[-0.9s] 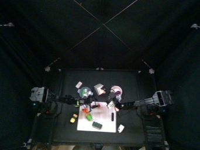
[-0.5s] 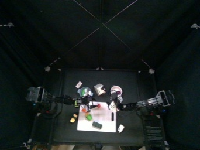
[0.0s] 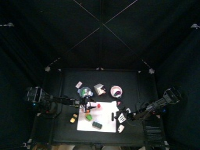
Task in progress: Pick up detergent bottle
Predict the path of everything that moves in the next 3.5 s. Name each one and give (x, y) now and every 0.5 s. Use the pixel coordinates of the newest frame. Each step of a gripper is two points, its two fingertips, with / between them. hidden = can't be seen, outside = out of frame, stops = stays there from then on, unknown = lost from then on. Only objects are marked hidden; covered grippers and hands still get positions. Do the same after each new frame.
right gripper: (113, 117)/(116, 111) (119, 123)/(117, 117) (120, 126)/(117, 120) (119, 129)/(118, 122) (118, 130)/(119, 123) (119, 131)/(119, 124) stops

